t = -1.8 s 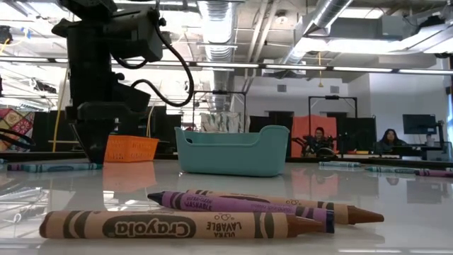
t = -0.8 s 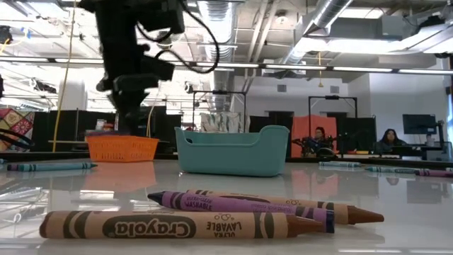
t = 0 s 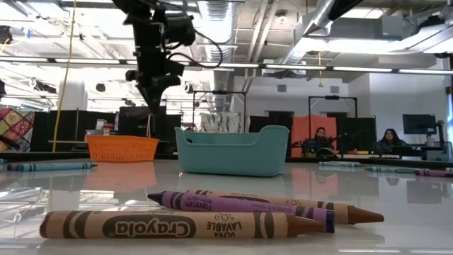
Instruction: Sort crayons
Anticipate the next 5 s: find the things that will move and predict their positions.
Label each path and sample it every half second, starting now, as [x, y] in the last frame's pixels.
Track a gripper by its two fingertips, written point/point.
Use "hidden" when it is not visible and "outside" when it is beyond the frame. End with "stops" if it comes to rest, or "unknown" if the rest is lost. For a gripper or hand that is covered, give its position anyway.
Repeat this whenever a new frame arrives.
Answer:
purple crayon: [149, 116] [138, 129] hidden hidden hidden hidden hidden hidden hidden hidden hidden
light blue crayon: [340, 164] [340, 164] [340, 164] [340, 164] [340, 164] [340, 164] [340, 164] [339, 164] [332, 157] [306, 120] [247, 59]
left gripper: [154, 117]/[156, 115] [147, 132]/[150, 130] [152, 122]/[157, 120] [160, 106]/[166, 103] [166, 89]/[173, 85] [163, 68]/[169, 64] [160, 47]/[165, 43] [161, 44]/[167, 39] [155, 48]/[161, 44] [113, 68]/[118, 64] [2, 113]/[8, 108]
right gripper: [328, 18]/[332, 19] [355, 16]/[360, 19] [357, 42]/[361, 45] [351, 75]/[355, 78] [345, 106]/[349, 109] [338, 132]/[342, 135] [331, 158]/[335, 161] [329, 164]/[332, 166] [323, 157]/[326, 160] [299, 120]/[303, 122] [233, 51]/[239, 55]

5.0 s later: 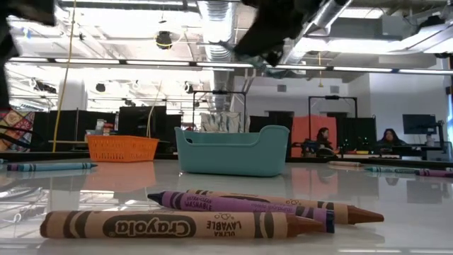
light blue crayon: [247, 59] [243, 87] [239, 114] [240, 121] hidden hidden hidden hidden hidden hidden hidden
turquoise crayon: [58, 166] [58, 166] [58, 166] [58, 166] [58, 166] [58, 166] [59, 167] [78, 156] [125, 136] [173, 129] [222, 123]
purple crayon: [44, 166] [44, 166] [44, 166] [44, 166] [44, 166] [44, 166] [44, 166] [48, 164] [54, 163] [56, 162] [58, 161]
left gripper: [2, 113]/[8, 108] [17, 133]/[25, 127] [33, 152]/[42, 146] [41, 160]/[50, 154] [40, 161]/[49, 155] [48, 164]/[55, 159] [48, 167]/[54, 163] [62, 160]/[68, 158] [110, 140]/[115, 138] [159, 134]/[164, 132] [208, 127]/[213, 125]
right gripper: [233, 51]/[239, 55] [231, 82]/[236, 86] [229, 112]/[234, 116] [231, 119]/[236, 124] [233, 104]/[238, 116] [241, 42]/[244, 59] [255, 28]/[257, 46] [270, 28]/[270, 49] [307, 38]/[307, 58] [356, 52]/[360, 64] [404, 67]/[413, 70]

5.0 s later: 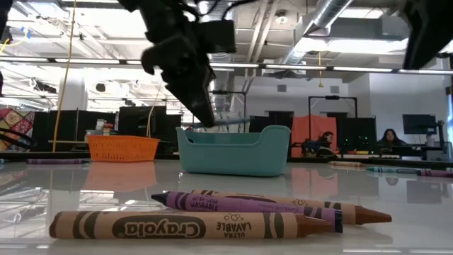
turquoise crayon: [222, 123] [226, 140] hidden hidden hidden hidden hidden hidden hidden hidden hidden
magenta crayon: [437, 173] [437, 173] [437, 173] [437, 173] [437, 173] [438, 173] [440, 173] [414, 141] [356, 56] hidden hidden
left gripper: [208, 127]/[213, 125] [213, 143]/[218, 141] [214, 144]/[220, 140] [216, 130]/[225, 125] [227, 79]/[233, 75] [220, 62]/[227, 57] [216, 60]/[223, 54] [217, 55]/[224, 50] outside outside outside
right gripper: [404, 67]/[413, 70] [422, 99]/[432, 102] [430, 126]/[440, 128] [435, 147]/[447, 148] [418, 157]/[430, 160] [419, 164]/[431, 168] [428, 173]/[436, 176] [394, 140]/[400, 142] [335, 45]/[339, 49] outside outside

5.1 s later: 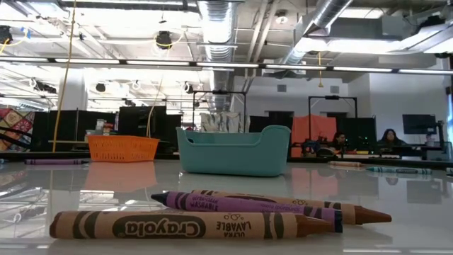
magenta crayon: hidden hidden hidden [190, 63] [151, 106] [127, 132] hidden hidden hidden hidden hidden
left gripper: outside outside outside [190, 67]/[194, 65] [149, 110]/[154, 108] [124, 131]/[131, 129] [119, 124]/[127, 122] [88, 139]/[98, 136] [63, 154]/[72, 150] [57, 164]/[62, 162] [61, 164]/[65, 163]

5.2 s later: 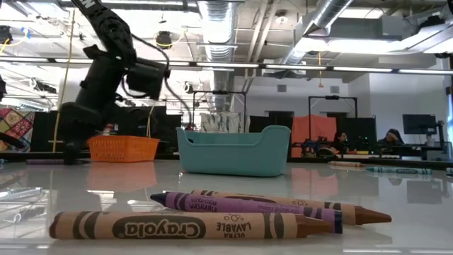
purple crayon: [58, 161] [131, 117] [146, 109] [137, 127] hidden hidden hidden hidden hidden hidden hidden
left gripper: [67, 164]/[71, 163] [138, 117]/[141, 115] [150, 108]/[153, 106] [138, 129]/[143, 127] [138, 128]/[146, 126] [124, 127]/[135, 124] [101, 131]/[111, 127] [77, 134]/[88, 130] [0, 154]/[4, 145] [0, 170]/[8, 164] [0, 168]/[0, 162]

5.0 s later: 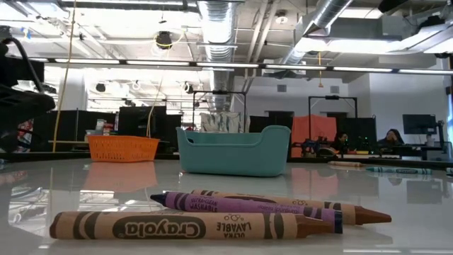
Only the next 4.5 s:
blue crayon: [1, 161] [1, 161] [1, 161] hidden [11, 162] [46, 161] [70, 160] [73, 160] [77, 159] [77, 159]
left gripper: [0, 168]/[0, 162] [0, 167]/[0, 163] [0, 167]/[0, 163] outside outside [26, 116]/[33, 112] [37, 114]/[45, 109] [57, 110]/[65, 105] [76, 106]/[84, 101] [59, 128]/[71, 122]
right gripper: [378, 8]/[383, 13] [376, 5]/[381, 9] [377, 1]/[381, 5] [379, 0]/[383, 4] [357, 5]/[362, 9] [337, 8]/[342, 13] [325, 21]/[330, 26] [315, 43]/[320, 48] [306, 64]/[311, 69] [303, 64]/[308, 69]

